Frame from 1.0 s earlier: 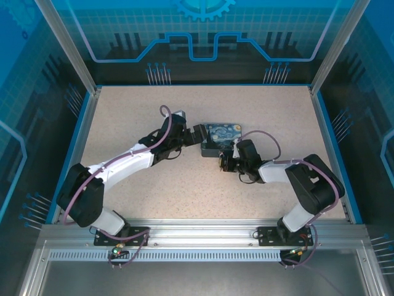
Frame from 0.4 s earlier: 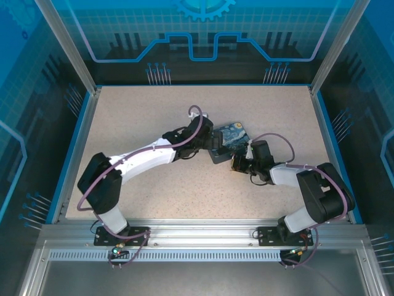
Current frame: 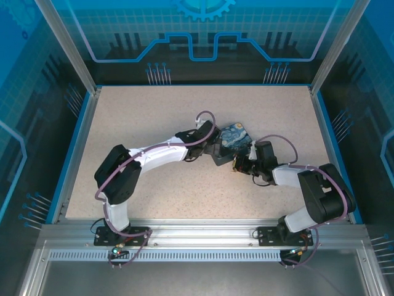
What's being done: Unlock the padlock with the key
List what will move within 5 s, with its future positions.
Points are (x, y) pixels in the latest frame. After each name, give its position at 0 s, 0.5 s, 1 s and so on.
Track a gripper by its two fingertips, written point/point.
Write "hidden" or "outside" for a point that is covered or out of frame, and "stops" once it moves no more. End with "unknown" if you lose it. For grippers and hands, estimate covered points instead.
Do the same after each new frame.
small blue padlock with key: (236, 163) (238, 163) (239, 161) (241, 158) (246, 154) (251, 152) (248, 168) (246, 172) stops
robot's left gripper: (194, 142)/(215, 144) (197, 143)/(218, 146) (199, 143)/(220, 146) (201, 143)/(221, 146) (201, 142)/(222, 146) (201, 141)/(222, 144) (196, 137)/(217, 139) (182, 133)/(204, 133) (154, 136)/(177, 135) (114, 141)/(137, 136) (122, 142)/(143, 139)
robot's right gripper: (236, 164)/(236, 164) (238, 164)/(238, 164) (237, 163)/(237, 163) (241, 160)/(241, 160) (248, 153)/(248, 153) (251, 153)/(251, 153) (246, 171)/(246, 171) (249, 170)/(260, 180) (258, 152)/(273, 164) (273, 138)/(294, 148) (269, 139)/(291, 142)

